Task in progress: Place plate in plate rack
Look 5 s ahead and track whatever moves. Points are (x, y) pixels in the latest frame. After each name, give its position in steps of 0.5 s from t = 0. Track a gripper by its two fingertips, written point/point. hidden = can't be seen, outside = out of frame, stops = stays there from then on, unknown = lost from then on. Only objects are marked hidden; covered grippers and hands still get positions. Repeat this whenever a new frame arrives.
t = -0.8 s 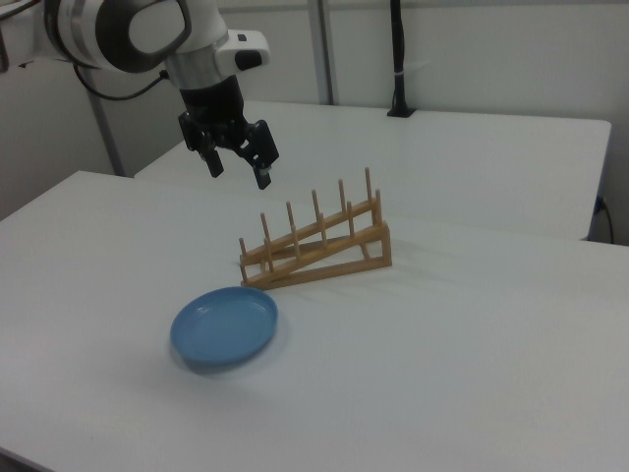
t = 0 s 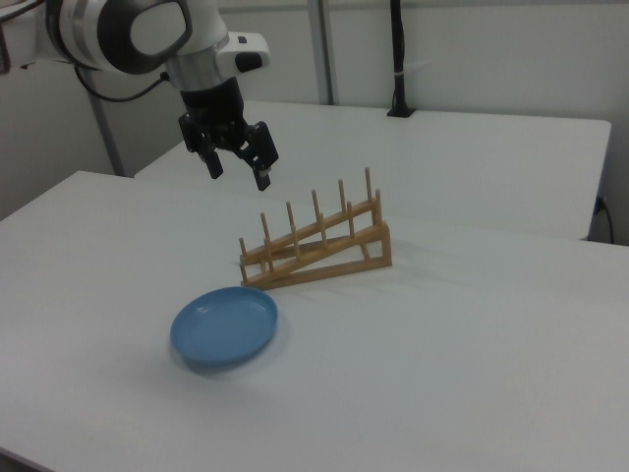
blue plate: (224, 326) (224, 326) (224, 326) (224, 326) (224, 326) (224, 326) (224, 326) (226, 323) (230, 314) (250, 256) (270, 200)
gripper: (265, 186)/(222, 176) (263, 187)/(220, 177) (264, 188)/(221, 178) (264, 189)/(220, 181) (291, 247)/(238, 249) (305, 300)/(261, 294) (288, 325)/(254, 315) (282, 334)/(261, 327) (278, 329)/(271, 327) (287, 288)/(285, 288) (305, 180)/(302, 180)

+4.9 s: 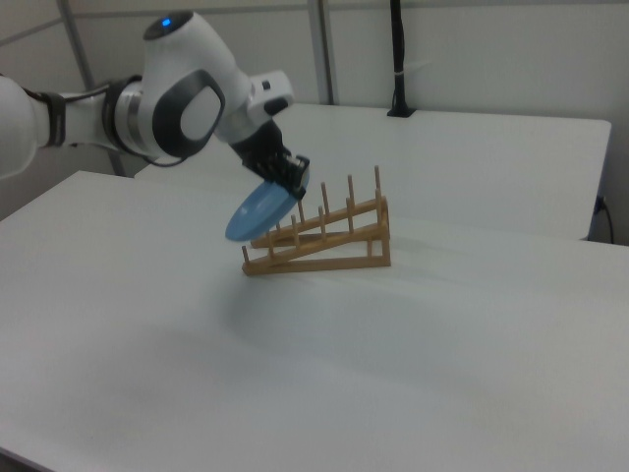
blue plate: (267, 206) (280, 174) (292, 142) (301, 132) (303, 160) (307, 176) (310, 187) (312, 193) stops
gripper: (302, 197)/(300, 197) (312, 124)/(310, 124) (317, 89)/(315, 89) (304, 121)/(302, 122) (306, 145)/(304, 146) (308, 157)/(307, 157) (311, 173)/(310, 174) (314, 162)/(301, 169) (293, 126)/(277, 117) (234, 157)/(223, 142) (208, 173)/(188, 156)

